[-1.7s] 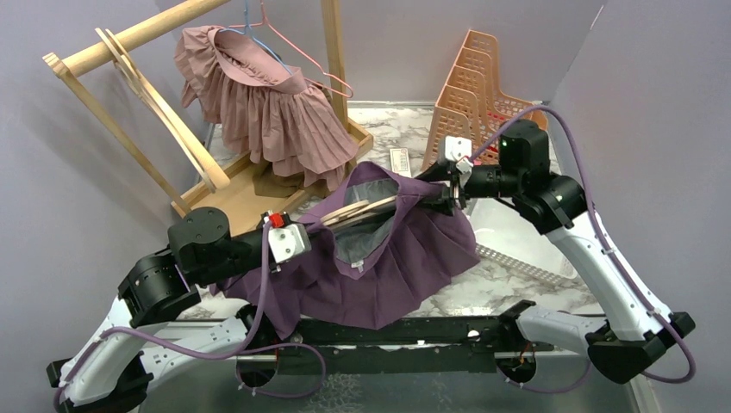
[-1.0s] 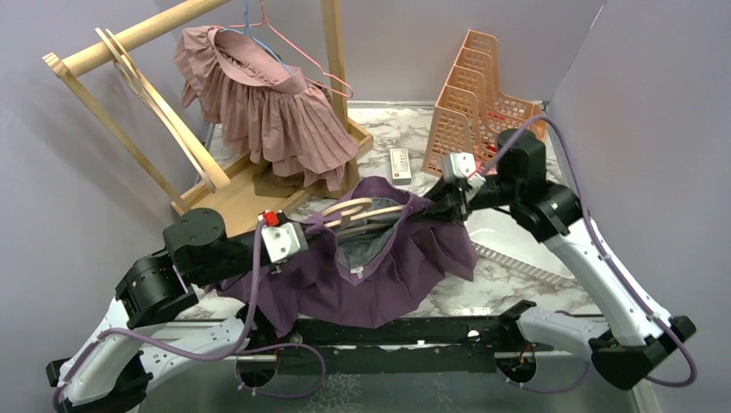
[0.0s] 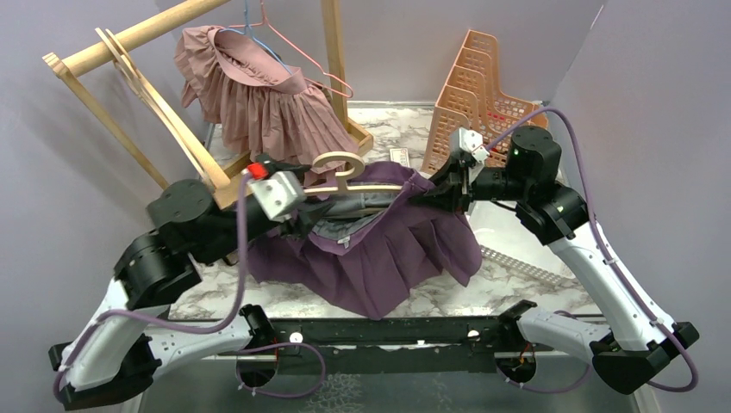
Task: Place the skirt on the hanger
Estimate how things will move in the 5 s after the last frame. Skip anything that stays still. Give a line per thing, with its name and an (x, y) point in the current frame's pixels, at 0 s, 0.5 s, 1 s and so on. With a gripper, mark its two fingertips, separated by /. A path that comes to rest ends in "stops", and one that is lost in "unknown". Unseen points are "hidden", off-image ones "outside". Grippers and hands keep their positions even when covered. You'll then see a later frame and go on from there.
purple pleated skirt: (365, 240) (354, 243) (347, 246) (348, 245) (349, 243) (346, 241) (348, 235) (348, 224) (339, 222) (288, 192) (268, 152)
light wooden hanger: (345, 192) (348, 203) (349, 208) (344, 204) (345, 199) (350, 196) (347, 186) (336, 175) (319, 168) (256, 117) (232, 81)
robot's left gripper: (316, 169)/(336, 200) (356, 190)/(357, 192) (358, 201)/(359, 202) (357, 202)/(358, 202) (357, 184)/(358, 184) (365, 185)/(365, 185) (319, 147)/(333, 164) (202, 94)/(230, 109) (211, 84)/(241, 98) (150, 54)/(185, 65) (144, 68)/(179, 70)
robot's right gripper: (409, 198)/(409, 194) (409, 199)/(408, 196) (414, 219)/(409, 193) (406, 202)/(405, 199) (410, 199)/(410, 196) (404, 207)/(402, 202) (405, 195)/(405, 192) (390, 197)/(391, 194) (373, 192)/(374, 190) (309, 155)/(311, 153) (271, 128)/(273, 126)

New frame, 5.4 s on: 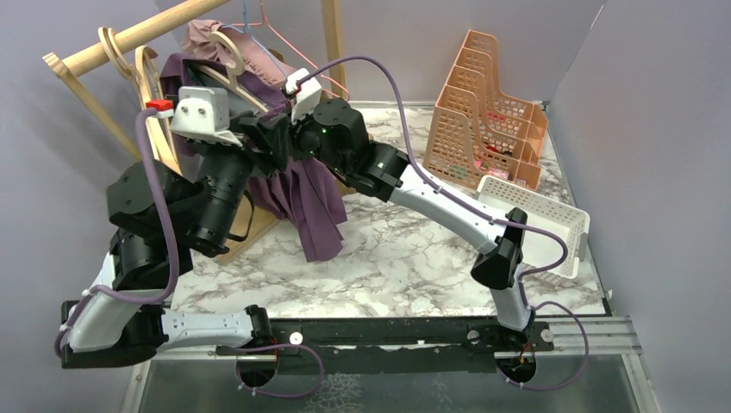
purple pleated skirt: (266, 157) (278, 161) (289, 165) (295, 164) (298, 167) (288, 161) (287, 155) (287, 150) (295, 149) (299, 145) (289, 137)
light wooden hanger: (232, 87) (251, 89) (269, 91) (282, 89) (278, 89) (270, 84) (265, 79) (261, 74) (257, 70) (253, 66) (242, 60)
robot's left gripper: (253, 112)/(282, 114) (282, 124)/(311, 127) (317, 96)/(344, 104) (277, 67)/(301, 67) (292, 98)/(304, 91) (301, 97)/(305, 91) (295, 99)/(297, 89) (296, 90)/(296, 89) (292, 80)/(292, 79) (285, 75)/(285, 74) (278, 67)/(277, 62)
robot's right gripper: (272, 131)/(275, 129) (297, 136)/(300, 135) (316, 137)/(318, 136) (320, 133)/(322, 132) (315, 133)/(317, 131) (309, 130)/(311, 128) (306, 122)/(308, 121) (302, 122)/(307, 119) (312, 116)/(326, 103) (318, 124)/(332, 108) (315, 111)/(317, 109)

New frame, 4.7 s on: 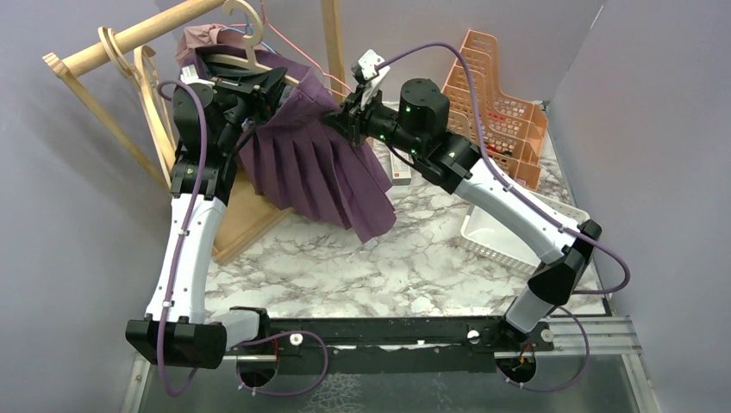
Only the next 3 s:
purple pleated skirt: (298, 143) (283, 134) (270, 130) (269, 129) (269, 128) (264, 127) (262, 127)
light wooden hanger: (250, 64) (236, 57) (223, 52) stops
robot's left gripper: (283, 70)/(283, 69) (271, 65)/(269, 56) (258, 61)/(256, 50) (239, 63)/(238, 51) (198, 56)/(204, 43) (225, 93)/(243, 95) (250, 165)/(282, 176)
robot's right gripper: (321, 117)/(322, 115) (307, 107)/(309, 105) (292, 100)/(295, 98) (289, 96)/(292, 94) (288, 101)/(306, 92) (349, 128)/(378, 107) (455, 199)/(488, 197)

